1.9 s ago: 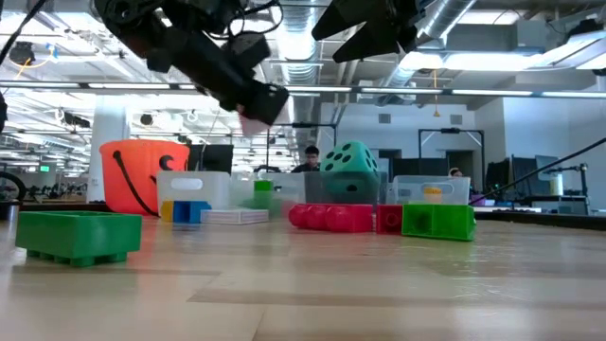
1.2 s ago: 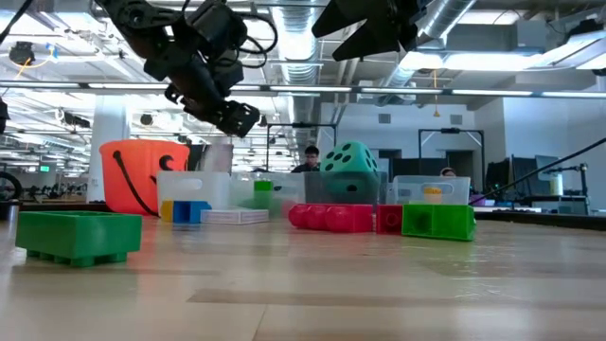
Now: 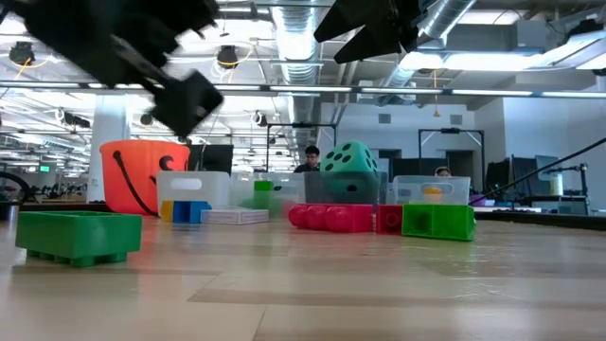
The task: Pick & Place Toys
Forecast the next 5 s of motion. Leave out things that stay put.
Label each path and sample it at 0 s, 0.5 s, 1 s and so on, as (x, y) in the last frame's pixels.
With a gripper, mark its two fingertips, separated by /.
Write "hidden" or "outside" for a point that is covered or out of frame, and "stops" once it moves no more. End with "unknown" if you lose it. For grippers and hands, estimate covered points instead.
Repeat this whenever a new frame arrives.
dark green toy brick: (79, 238) (79, 238) (79, 238) (84, 238) (120, 203) (188, 158) (223, 154) (239, 113) (255, 71) (263, 47) (259, 49)
robot's left gripper: (189, 131)/(123, 84) (129, 154)/(26, 134) (120, 203)/(15, 203) (107, 236)/outside (101, 225)/(53, 228) (197, 179)/(173, 180) (207, 198)/(187, 190) (236, 120)/(213, 92) (237, 73)/(217, 41) (244, 89)/(227, 62) (243, 91)/(225, 64)
robot's right gripper: (318, 40)/(336, 61) (318, 38)/(336, 61) (319, 36)/(337, 59) (319, 36)/(337, 60) (320, 35)/(339, 61) (337, 37)/(340, 51) (298, 89)/(286, 54) (281, 99)/(271, 62) (277, 97)/(273, 61) (272, 86)/(272, 51) (271, 75)/(271, 57)

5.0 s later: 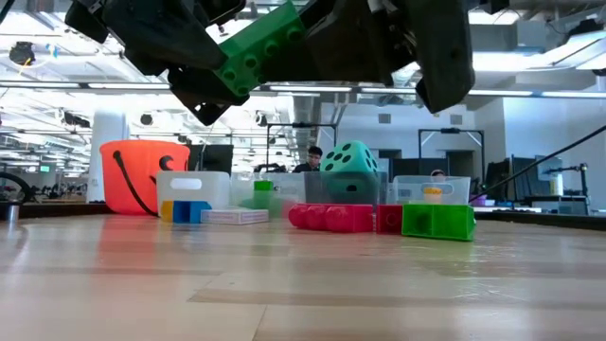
dark green toy brick: (259, 49) (255, 44) (264, 33) (335, 24) (405, 110) (418, 161) (432, 212) (432, 212) (432, 212) hidden hidden
bright green toy block: (437, 222) (437, 222) (437, 222) (437, 222) (437, 222) (437, 222) (437, 222) (437, 222) (437, 222) (429, 222) (421, 222)
robot's left gripper: (243, 91)/(225, 64) (246, 96)/(223, 59) (184, 199)/(155, 187) (243, 168)/(246, 171) (254, 162)/(261, 164) (255, 162)/(262, 166) (253, 164)/(261, 167) (256, 174)/(260, 168) (284, 131)/(285, 109) stops
robot's right gripper: (271, 75)/(271, 57) (265, 58)/(266, 49) (271, 52)/(275, 46) (333, 23)/(343, 23) (410, 107)/(418, 102) (418, 130)/(430, 122) (399, 132)/(414, 121) (443, 85)/(458, 95) (427, 184)/(444, 190) (421, 208)/(440, 212) (418, 226)/(436, 226)

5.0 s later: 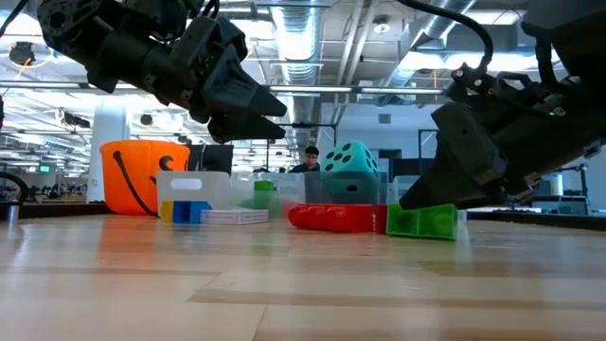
bright green toy block: (421, 222) (383, 222) (345, 222) (321, 224) (296, 226) (301, 227) (305, 227) (307, 226) (301, 218) (316, 171) (336, 113)
robot's left gripper: (283, 132)/(284, 111) (283, 133)/(284, 111) (281, 139)/(281, 119) (266, 154)/(252, 136) (268, 142)/(249, 130) (299, 199)/(287, 198) (307, 214)/(296, 216) (291, 235)/(279, 242) (284, 242)/(276, 250) (300, 222)/(299, 225) (332, 137)/(338, 122)
robot's right gripper: (418, 226)/(436, 226) (406, 219)/(411, 218) (387, 163)/(387, 163) (384, 126)/(388, 126) (379, 126)/(394, 126) (377, 133)/(399, 133) (377, 134)/(399, 135) (373, 132)/(396, 134) (369, 129)/(393, 133) (368, 128)/(392, 132) (384, 101)/(405, 102)

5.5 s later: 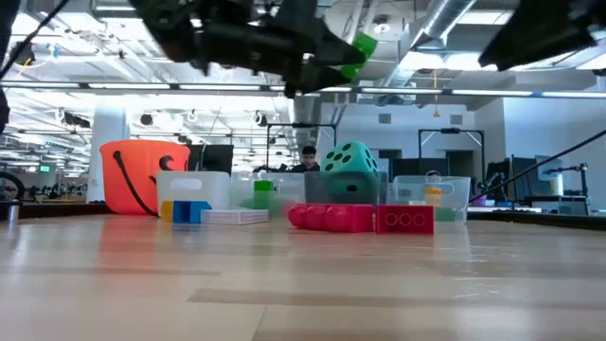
bright green toy block: (356, 56) (422, 110) (488, 165) (548, 213) (580, 229) (580, 229) (578, 228) (571, 222) (557, 214) (509, 164) (460, 113)
robot's left gripper: (351, 76)/(363, 57) (400, 106)/(417, 98) (408, 125)/(430, 118) (383, 83)/(392, 59) outside (259, 30)/outside (246, 24)/outside stops
robot's right gripper: (477, 64)/(493, 68) (474, 98)/(494, 104) (464, 100)/(487, 107) (454, 99)/(474, 108) outside/(599, 169) (507, 161)/(531, 155) (533, 190)/(576, 182) (559, 235)/outside (561, 247)/(590, 244) (501, 137)/(520, 132) (434, 92)/(448, 89)

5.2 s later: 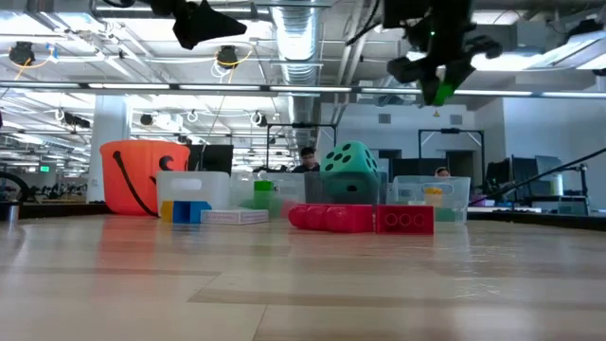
bright green toy block: (441, 93) (368, 135) (295, 177) (265, 195) (264, 197) stops
red three-stud toy block: (331, 218) (331, 218) (331, 218) (331, 218) (331, 218) (331, 218) (331, 218) (331, 218) (319, 217) (305, 217) (302, 217)
robot's left gripper: (246, 29)/outside (236, 49)/(232, 9) (226, 77)/(223, 39) (226, 77)/(223, 39) (228, 73)/(226, 31) (272, 80)/(273, 45) (291, 130)/(292, 125) (324, 178)/(320, 183) (331, 193)/(321, 204) (305, 229)/(295, 230) (307, 227)/(303, 233)
robot's right gripper: (429, 102)/(441, 99) (317, 101)/(327, 103) (276, 134)/(289, 135) (271, 106)/(290, 105) (382, 137)/(404, 125) (409, 201)/(427, 184) (367, 190)/(393, 187) (350, 178)/(376, 177) (360, 190)/(387, 190) stops

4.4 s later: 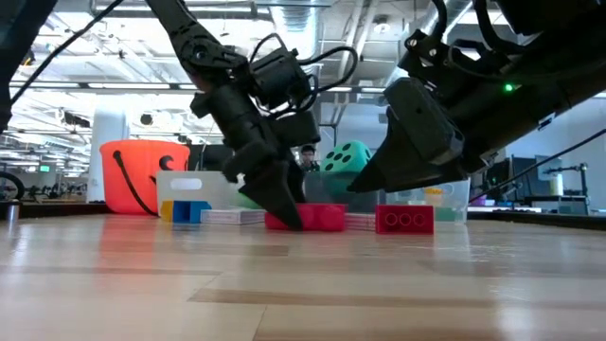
red three-stud toy block: (306, 217) (302, 217) (302, 178) (289, 90) (255, 19) hidden (236, 2) (240, 2) (292, 1) (300, 12) (295, 27)
robot's left gripper: (308, 227)/(295, 231) (307, 228)/(302, 233) (306, 218)/(304, 221) (304, 86)/(311, 74) (267, 36)/outside outside outside outside (256, 39)/outside (251, 36)/(252, 7) (248, 59)/(250, 45)
robot's right gripper: (358, 188)/(385, 189) (356, 188)/(383, 191) (350, 174)/(377, 183) (319, 94)/(346, 117) outside outside outside outside outside (402, 27)/(411, 27) (338, 66)/(347, 64)

